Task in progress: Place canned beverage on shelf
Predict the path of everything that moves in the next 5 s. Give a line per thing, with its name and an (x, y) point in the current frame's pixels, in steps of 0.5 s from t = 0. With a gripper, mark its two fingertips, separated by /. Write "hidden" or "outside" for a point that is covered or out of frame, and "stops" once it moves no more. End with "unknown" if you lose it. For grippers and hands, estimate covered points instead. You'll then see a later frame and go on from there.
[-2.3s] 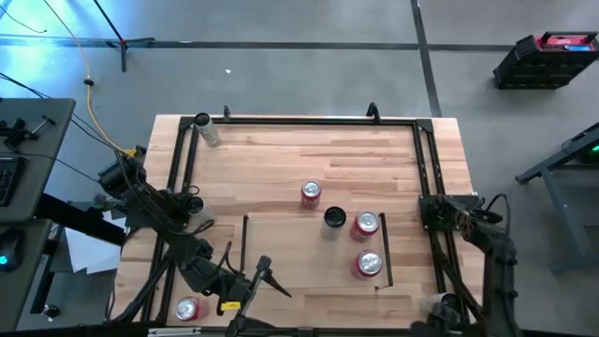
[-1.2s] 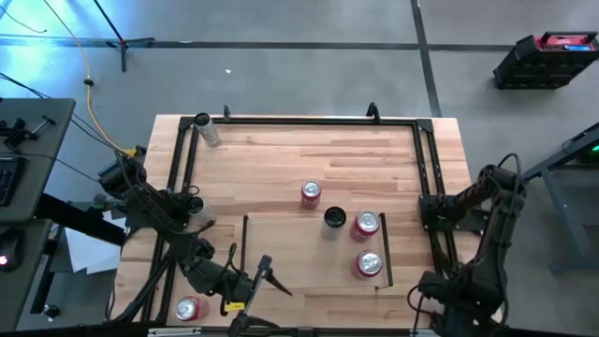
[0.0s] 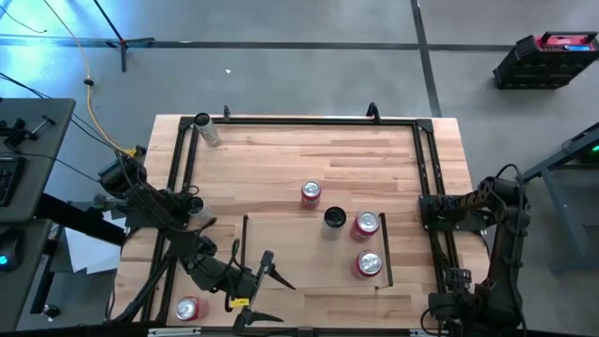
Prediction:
robot's right gripper: (452, 323)/(450, 291) (454, 319)/(450, 295) (441, 317)/(438, 297) (426, 321)/(421, 300) (410, 317)/(404, 297) (413, 315)/(409, 294) (418, 317)/(415, 297) (412, 317)/(411, 294) (411, 317)/(409, 294) (433, 315)/(431, 291) (432, 316)/(431, 293)

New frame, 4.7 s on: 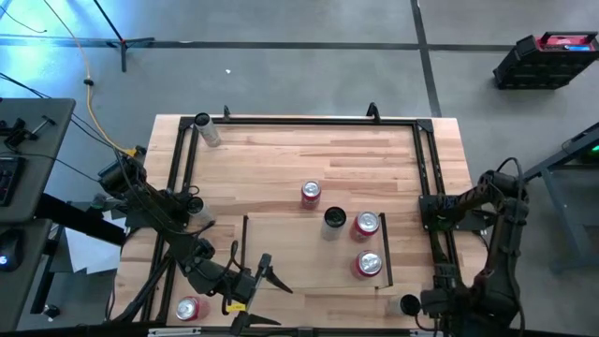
silver can with black top: (403, 305) (402, 305) (398, 306) (395, 308) (391, 310) (384, 312) (374, 310) (365, 309) (358, 308) stops
robot's left gripper: (293, 295)/(281, 326) (292, 300)/(280, 330) (291, 304)/(278, 334) (295, 310)/outside (297, 310)/outside (305, 305)/(297, 332) (316, 312)/outside (318, 304)/(314, 332) (319, 307)/(313, 335) (319, 307)/(313, 335) (330, 306)/(327, 335)
robot's right gripper: (435, 316)/(433, 292) (422, 317)/(420, 295) (414, 320)/(413, 302) (408, 320)/(407, 302) (400, 321)/(400, 303) (388, 325)/(389, 307) (378, 324)/(379, 306) (371, 323)/(373, 305) (363, 319)/(365, 301) (365, 322)/(368, 304) (381, 324)/(382, 306)

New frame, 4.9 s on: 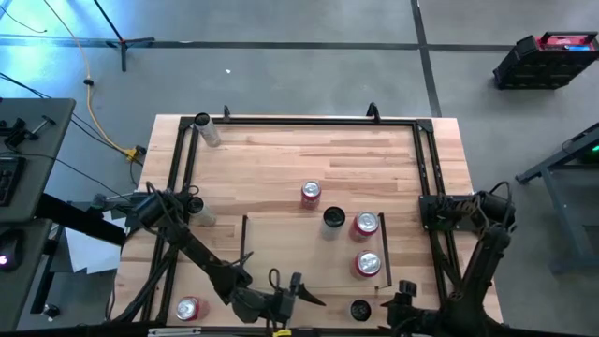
robot's left gripper: (326, 307)/(321, 335) (346, 308)/outside (349, 297)/(353, 326) (350, 299)/(354, 328) (356, 298)/(358, 326) (355, 303)/(358, 333) (355, 306)/(358, 335) (357, 318)/outside (355, 314)/outside (356, 298)/(363, 327) (358, 297)/(363, 325)
robot's right gripper: (378, 324)/(379, 306) (390, 325)/(392, 306) stops

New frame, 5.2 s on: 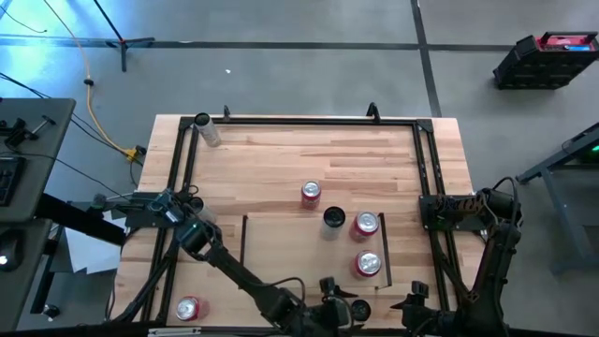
silver can with black top: (358, 308) (358, 308) (358, 308) (359, 310) (359, 311) (357, 317) (349, 321) (331, 304) (329, 275) (330, 268) (331, 264)
robot's left gripper: (359, 296)/(364, 324) (360, 296)/(366, 323) (360, 298)/(365, 322) (361, 300)/(365, 321) (362, 304)/(366, 325) (363, 310)/(366, 332) (355, 317)/outside (329, 286)/(335, 311) (328, 261)/(337, 282) (329, 255)/(340, 275) (329, 248)/(341, 266)
robot's right gripper: (389, 327)/(390, 308) (389, 327)/(390, 308) (389, 327)/(390, 309) (389, 328)/(390, 309) (389, 328)/(390, 309) (389, 329)/(390, 310) (389, 329)/(390, 310) (389, 329)/(390, 310) outside/(389, 322) outside/(384, 323) outside/(377, 317)

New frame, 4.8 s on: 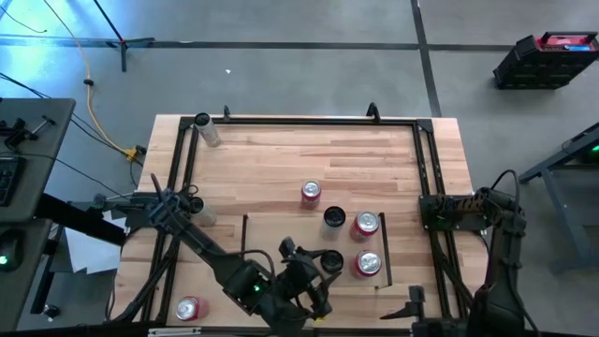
robot's left gripper: (329, 250)/(340, 268) (329, 248)/(341, 267) (329, 245)/(342, 264) (330, 241)/(342, 260) (329, 242)/(344, 264) (332, 245)/(346, 270) (329, 248)/(343, 275) (311, 267)/(322, 297) (301, 277)/(311, 307) (303, 274)/(313, 302) (304, 275)/(314, 303)
robot's right gripper: outside/(379, 319) outside/(376, 316) outside/(376, 317) outside/(376, 319) outside/(376, 320) outside/(376, 320) outside/(376, 320) (360, 318)/(362, 295) (343, 296)/(347, 275) (358, 288)/(362, 267) (352, 279)/(357, 260)

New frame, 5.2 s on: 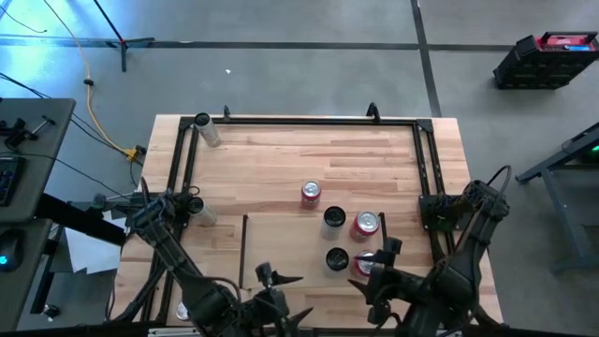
robot's left gripper: (303, 279)/(313, 307) (277, 244)/(288, 273) (239, 191)/(253, 215) (242, 191)/(256, 213) (260, 213)/(270, 239) (260, 213)/(270, 240) (260, 213)/(270, 239) (260, 216)/(269, 243) stops
robot's right gripper: (349, 278)/(354, 258) (364, 282)/(366, 259) (367, 264)/(368, 243) (356, 271)/(357, 251) (352, 267)/(354, 248) (357, 267)/(357, 246) (373, 265)/(374, 243) (357, 271)/(358, 251) (350, 263)/(351, 244) (349, 260)/(349, 242) (347, 257)/(347, 238)

